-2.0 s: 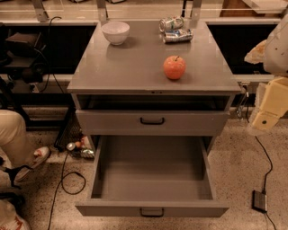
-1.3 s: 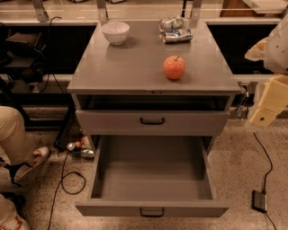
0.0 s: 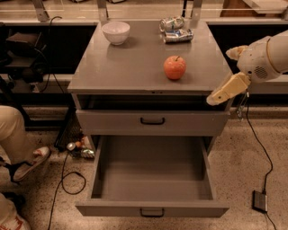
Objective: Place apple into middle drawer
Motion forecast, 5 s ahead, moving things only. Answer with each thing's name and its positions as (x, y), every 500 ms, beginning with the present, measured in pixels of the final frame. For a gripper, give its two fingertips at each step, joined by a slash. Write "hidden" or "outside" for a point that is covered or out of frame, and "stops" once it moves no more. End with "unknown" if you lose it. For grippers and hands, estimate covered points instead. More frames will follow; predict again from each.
red apple: (175, 68) (175, 68) (175, 68) (175, 68) (175, 68) (175, 68) (175, 68) (173, 69) (186, 74) (206, 80) (211, 89)
robot gripper with yellow fingers: (209, 101)/(228, 53) (206, 101)/(227, 54) (194, 94)/(219, 55) (180, 88)/(210, 55) (170, 84)/(201, 57) (163, 80)/(194, 57) (159, 76)/(184, 58) (161, 74)/(180, 61) (174, 79)/(191, 66) (193, 87)/(209, 72) (198, 96)/(214, 80)

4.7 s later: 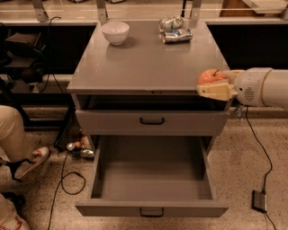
red apple: (212, 83) (210, 92) (208, 102) (195, 130) (182, 158) (173, 158) (164, 159) (157, 159) (156, 159) (154, 158) (150, 160)
robot gripper with yellow fingers: (199, 89)/(215, 74) (197, 99)/(213, 83) (195, 108)/(212, 92) (183, 136)/(198, 121) (171, 164)/(184, 150) (163, 164)/(176, 151) (154, 164)/(168, 152) (148, 164)/(162, 152) (147, 164)/(161, 152) (146, 165)/(159, 150) (143, 167)/(155, 151)

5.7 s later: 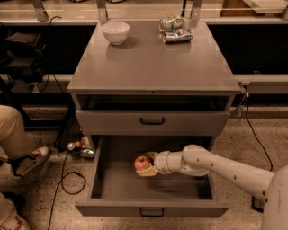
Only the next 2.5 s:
red apple: (143, 164) (143, 166) (144, 167) (145, 169) (146, 170) (147, 171)
robot gripper with yellow fingers: (137, 172)/(147, 154) (137, 174)/(146, 157) (138, 175)/(148, 158) (141, 176)/(154, 155) (145, 178)/(161, 152) (148, 179)/(165, 150)

